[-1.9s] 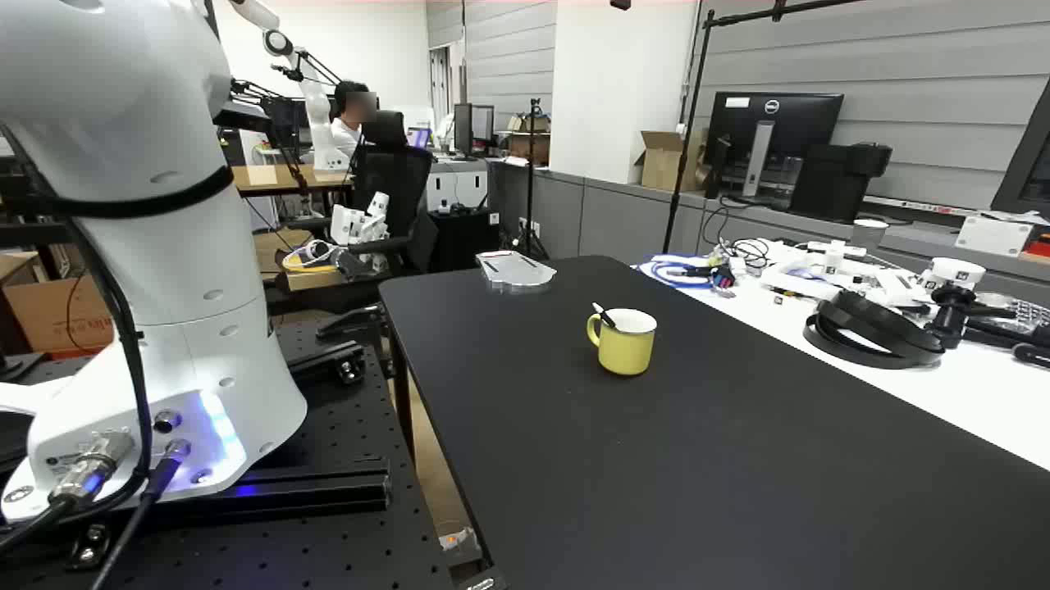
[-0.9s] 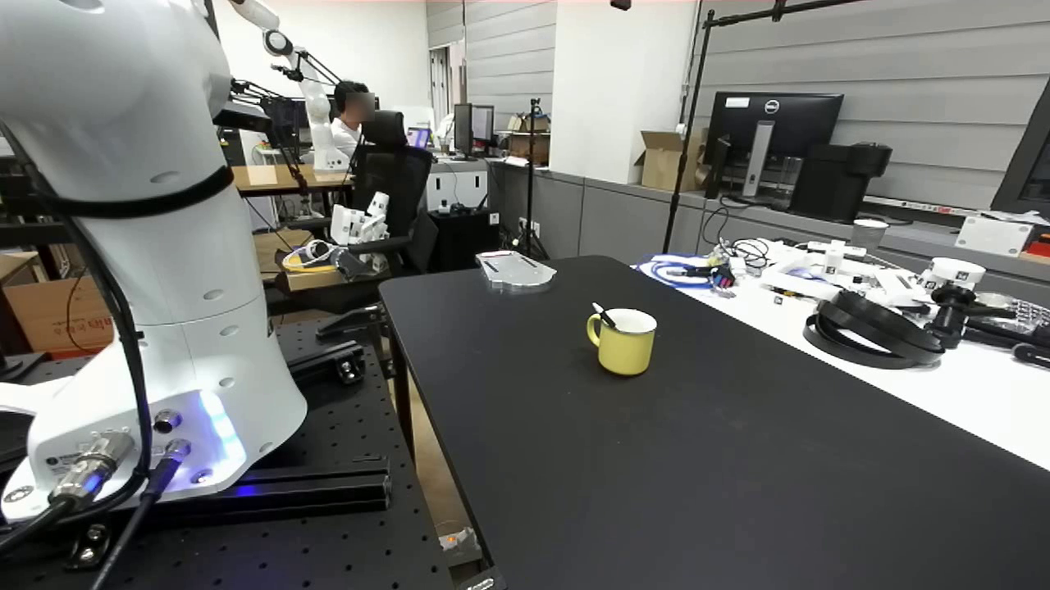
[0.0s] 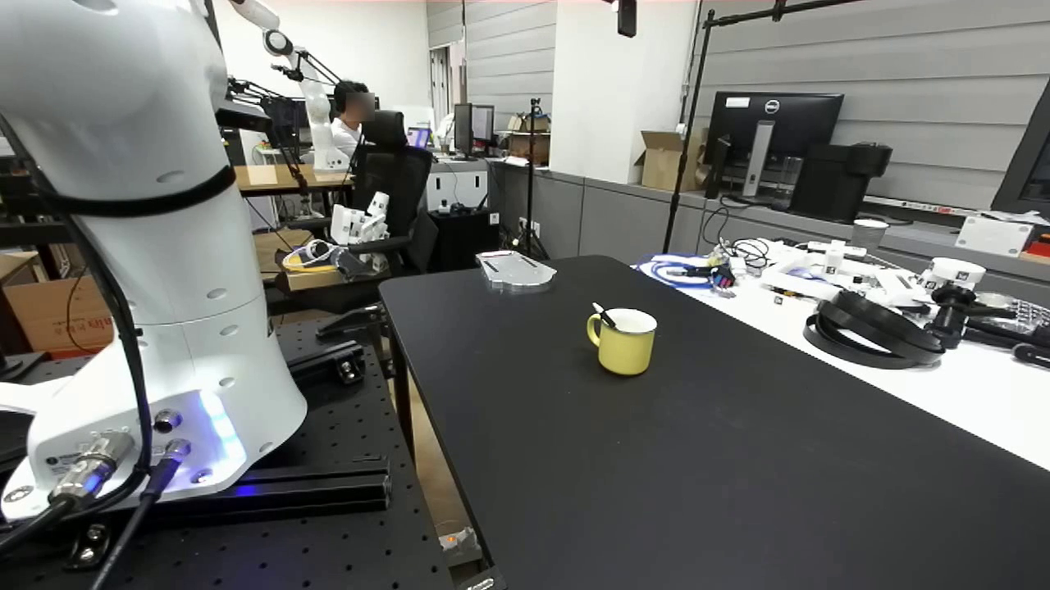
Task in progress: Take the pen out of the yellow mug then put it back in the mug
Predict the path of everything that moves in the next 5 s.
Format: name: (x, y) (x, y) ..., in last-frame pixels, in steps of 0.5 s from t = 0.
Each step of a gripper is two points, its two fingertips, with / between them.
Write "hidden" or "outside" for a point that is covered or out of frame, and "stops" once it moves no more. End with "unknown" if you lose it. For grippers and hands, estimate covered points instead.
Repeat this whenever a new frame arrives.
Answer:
gripper: outside/(632, 34) (690, 55)/(641, 91) (665, 131)/(625, 149) (638, 188)/(604, 190) (639, 236)/(606, 226) (635, 268)/(606, 252) (620, 286)/(597, 267) (606, 289)/(590, 270) (605, 293)/(589, 274) (605, 293)/(589, 274) (600, 305)/(585, 285)

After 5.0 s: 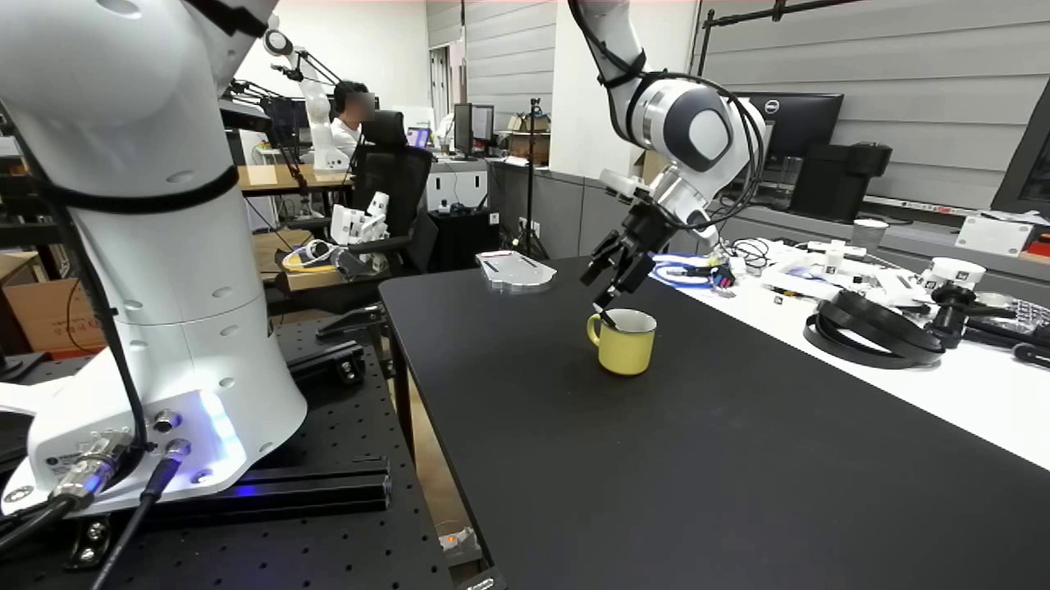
black and white pen: (615, 333) (615, 333) (615, 333) (615, 333) (617, 333) (615, 327) (625, 296) (650, 291) (692, 340) (715, 391) (721, 425)
gripper: (600, 305)/(585, 285) (608, 314)/(596, 292) (610, 319)/(599, 297) (605, 322)/(596, 302) (598, 320)/(595, 311) (593, 311)/(592, 308) (601, 279)/(600, 276) (623, 257)/(621, 255) (664, 322)/(663, 319) (690, 396)/(689, 392) (685, 433)/(685, 428)

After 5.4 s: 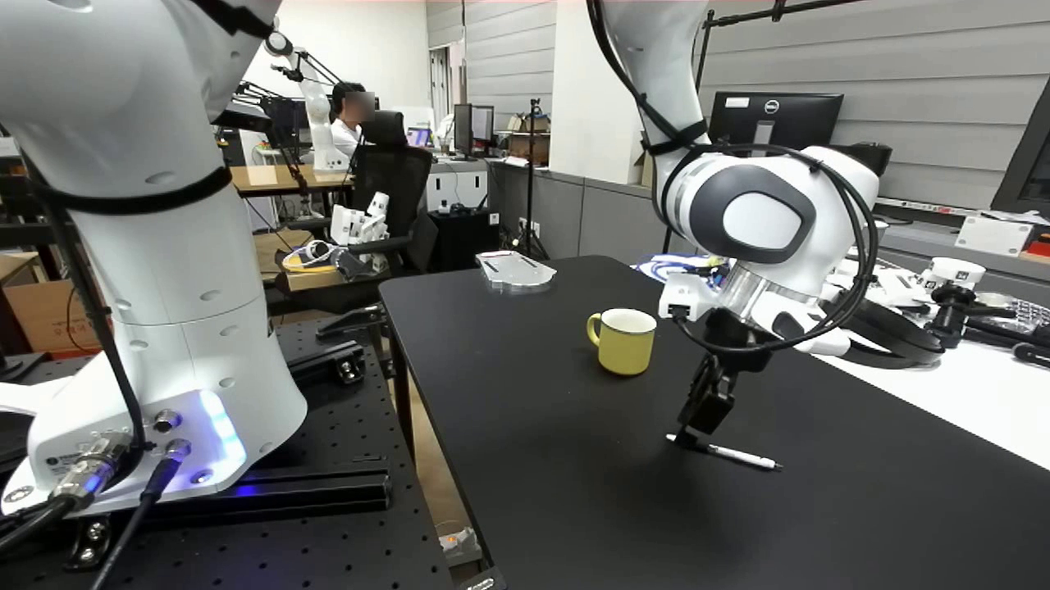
black and white pen: (725, 452) (725, 454) (725, 455) (725, 456) (726, 453) (724, 442) (720, 427) (726, 396) (723, 352) (704, 306) (660, 258)
gripper: (686, 445)/(687, 425) (712, 457)/(715, 422) (746, 473)/(750, 434) (758, 484)/(762, 451) (759, 471)/(760, 458) (754, 465)/(756, 458) (745, 448)/(747, 442) (755, 416)/(757, 411) (752, 365)/(753, 361) (730, 315)/(731, 312) (677, 273)/(678, 271)

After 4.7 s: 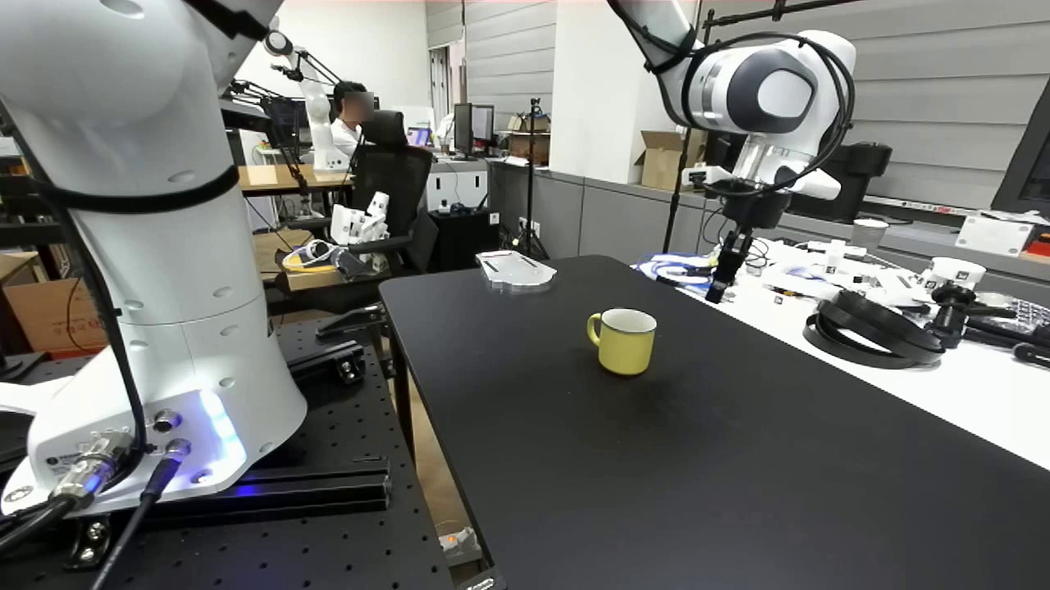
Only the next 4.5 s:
black and white pen: (697, 290) (648, 248) (626, 235) (624, 250) (622, 267) (624, 284) (630, 314) (635, 331) stops
gripper: (713, 301)/(714, 298) (660, 261)/(661, 259) (638, 258)/(640, 256) (633, 275)/(635, 272) (627, 293)/(630, 290) (625, 308)/(628, 305) (636, 322)/(641, 318) (638, 324)/(650, 311) (646, 309)/(661, 291) (656, 277)/(669, 258)

